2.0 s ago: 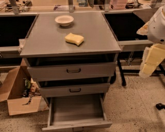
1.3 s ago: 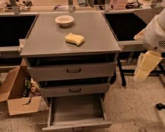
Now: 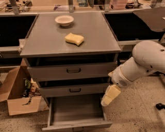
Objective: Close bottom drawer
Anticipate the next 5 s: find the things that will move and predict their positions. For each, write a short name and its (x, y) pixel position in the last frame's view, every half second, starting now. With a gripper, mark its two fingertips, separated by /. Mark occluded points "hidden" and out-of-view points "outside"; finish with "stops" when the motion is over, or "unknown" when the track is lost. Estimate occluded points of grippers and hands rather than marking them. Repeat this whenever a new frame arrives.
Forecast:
robot gripper with yellow fingers: (104, 105)/(103, 100) (98, 115)/(97, 110) (92, 124)/(92, 120) (88, 129)/(88, 125) (87, 131)/(87, 127) (86, 131)/(86, 129) (85, 131)/(85, 131) (86, 131)/(85, 131) (88, 131)/(88, 131) (92, 131)/(91, 130) (95, 129)/(94, 127)

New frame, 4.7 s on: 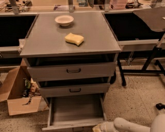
grey drawer with black handle: (77, 113) (77, 112) (77, 109) (77, 107) (77, 107) (76, 106) (76, 104) (76, 102) (76, 100) (76, 99) (76, 98)
robot gripper with yellow fingers: (94, 131)/(93, 128) (95, 128)/(94, 126) (95, 123)/(94, 121) (95, 120)/(94, 118) (95, 121)/(94, 119) (94, 121)/(93, 119) (94, 119)/(93, 117) (95, 117)/(94, 114) (95, 114)/(94, 112) (95, 112)/(94, 110) (95, 110)/(94, 108)

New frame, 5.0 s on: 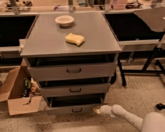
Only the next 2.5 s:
grey drawer with black handle: (76, 98) (76, 97) (76, 97) (76, 96) (76, 95) (76, 94)
robot gripper with yellow fingers: (95, 110)/(94, 108) (94, 109)/(93, 107) (94, 108)/(93, 106) (94, 107)/(93, 105) (94, 105)/(93, 103) (95, 104)/(94, 102)

